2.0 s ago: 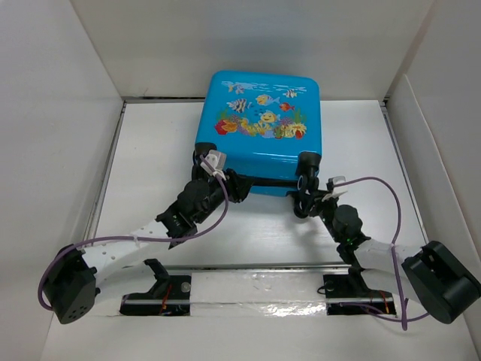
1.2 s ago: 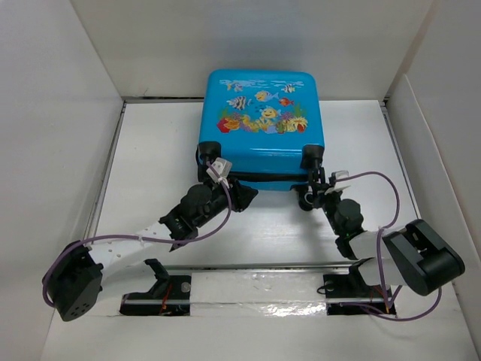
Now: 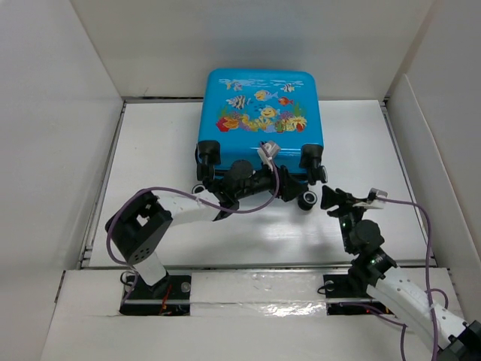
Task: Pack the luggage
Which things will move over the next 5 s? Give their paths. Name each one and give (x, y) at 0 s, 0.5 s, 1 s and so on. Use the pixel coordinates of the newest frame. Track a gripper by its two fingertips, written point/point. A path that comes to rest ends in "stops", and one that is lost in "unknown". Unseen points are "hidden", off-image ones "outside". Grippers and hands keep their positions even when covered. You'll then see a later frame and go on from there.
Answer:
robot's left gripper: (296, 179)/(308, 188) (312, 176)/(322, 185) (318, 174)/(327, 182) (309, 161)/(317, 168) (289, 166)/(299, 172) (277, 168)/(290, 175) (270, 168)/(287, 176) (296, 169)/(315, 178) (313, 164)/(333, 172) (316, 164)/(332, 166) (312, 172)/(327, 169)
robot's right gripper: (323, 185)/(334, 188) (321, 196)/(333, 200) (319, 191)/(330, 193) (319, 176)/(335, 177) (289, 184)/(300, 181) (271, 190)/(281, 185) (272, 200)/(280, 194) (320, 184)/(336, 185) (319, 186)/(338, 187) (318, 189)/(336, 189) (318, 192)/(337, 191)

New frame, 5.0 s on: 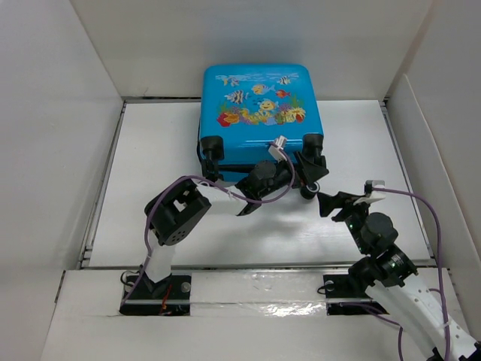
blue suitcase with fish print: (261, 126) (262, 123) (262, 122) (262, 122) (262, 121) (263, 121) (263, 120) (264, 120) (264, 120) (265, 117) (265, 115)
robot's left gripper: (312, 173)/(327, 169) (319, 168)/(334, 163) (322, 166)/(327, 165) (306, 169)/(323, 167) (296, 168)/(314, 168) (308, 142)/(325, 144) (316, 143)/(334, 145) (311, 148)/(334, 150) (311, 148)/(334, 150) (314, 147)/(336, 147) (315, 146)/(337, 145)
robot's right gripper: (318, 192)/(337, 191) (318, 193)/(337, 192) (325, 191)/(326, 191) (344, 147)/(346, 147) (336, 142)/(336, 142) (338, 148)/(338, 148) (332, 148)/(332, 148) (333, 145)/(333, 145) (328, 146)/(328, 146) (343, 148)/(348, 149) (336, 142)/(336, 142)

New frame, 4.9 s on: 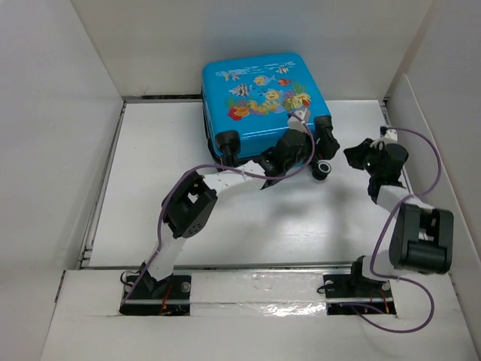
blue suitcase with fish print: (266, 116) (260, 114) (258, 114) (258, 114) (258, 114) (258, 114) (258, 114) (258, 119) (258, 121) (266, 130) (258, 141)
robot's left gripper: (315, 146)/(337, 145) (302, 148)/(323, 147) (297, 160)/(313, 158) (283, 163)/(284, 163) (243, 169)/(246, 169) (197, 168)/(216, 162) (194, 161)/(214, 153) (198, 154)/(221, 146) (207, 149)/(217, 146) (219, 157)/(229, 155) (199, 169)/(209, 165)
robot's right gripper: (344, 149)/(344, 149) (316, 146)/(316, 146) (323, 168)/(326, 167) (313, 161)/(320, 159) (307, 160)/(314, 157) (307, 152)/(313, 149) (308, 152)/(308, 152) (306, 163)/(306, 163) (297, 168)/(297, 168) (236, 178)/(236, 178) (191, 188)/(191, 188)

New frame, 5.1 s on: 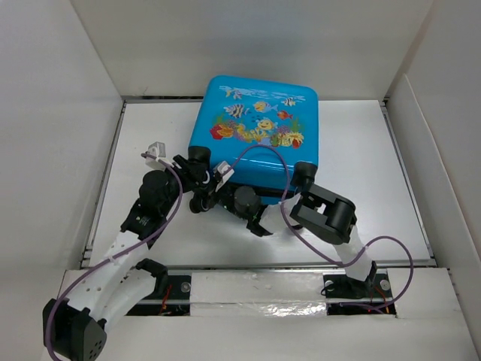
blue suitcase with fish print: (256, 143) (268, 147) (271, 143) (275, 139) (275, 139) (275, 139) (273, 138) (271, 136) (270, 134) stops
robot's left gripper: (198, 168)/(207, 165) (223, 180)/(228, 177) (239, 179)/(242, 176) (242, 179)/(244, 175) (242, 181)/(244, 177) (241, 181)/(243, 178) (240, 180)/(242, 177) (243, 179)/(246, 177) (243, 179)/(247, 178) (242, 179)/(246, 177) (240, 184)/(246, 182)
robot's right gripper: (190, 187)/(190, 187) (217, 210)/(222, 199) (243, 214)/(255, 197) (247, 197)/(260, 186) (237, 204)/(243, 198) (232, 203)/(235, 198) (233, 200)/(234, 196) (238, 192)/(241, 189) (243, 178)/(246, 178) stops

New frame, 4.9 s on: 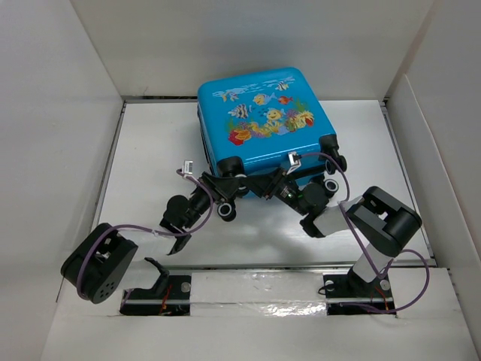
robot's left gripper: (240, 180)/(245, 178) (243, 193)/(249, 193) (223, 191)/(225, 193) (220, 188)/(221, 188) (226, 186)/(227, 185) (235, 185)/(236, 185) (240, 185)/(241, 185) (246, 182)/(247, 182) stops
robot's right gripper: (241, 176)/(244, 176) (239, 174)/(242, 173) (238, 173)/(242, 173) (241, 175)/(244, 175) (242, 178)/(246, 180) (242, 176)/(246, 176) (237, 172)/(240, 172) (237, 170)/(239, 171) (245, 158)/(250, 153) (245, 164)/(256, 160) (233, 164)/(246, 157)

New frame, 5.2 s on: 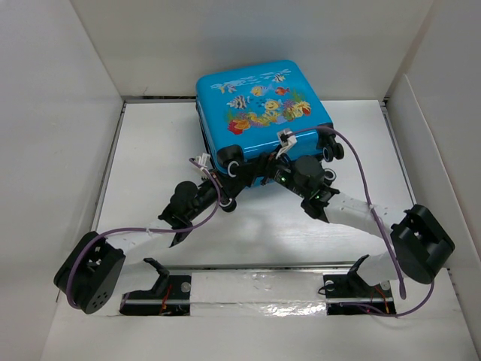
robot's left gripper: (245, 180)/(246, 180) (244, 180)/(245, 180) (229, 178)/(232, 178) (227, 189)/(233, 189) (227, 180)/(238, 180) (232, 179)/(235, 178) (231, 180)/(233, 180) (213, 180)/(215, 179) (220, 182)/(221, 182) (217, 185)/(218, 185) (219, 192)/(221, 192)
robot's right gripper: (233, 167)/(247, 160) (224, 168)/(237, 163) (225, 166)/(236, 162) (226, 167)/(237, 161) (226, 168)/(236, 162) (225, 169)/(234, 164) (235, 166)/(243, 160) (257, 164)/(257, 164) (224, 183)/(239, 164) (222, 190)/(240, 172) (220, 185)/(240, 168)

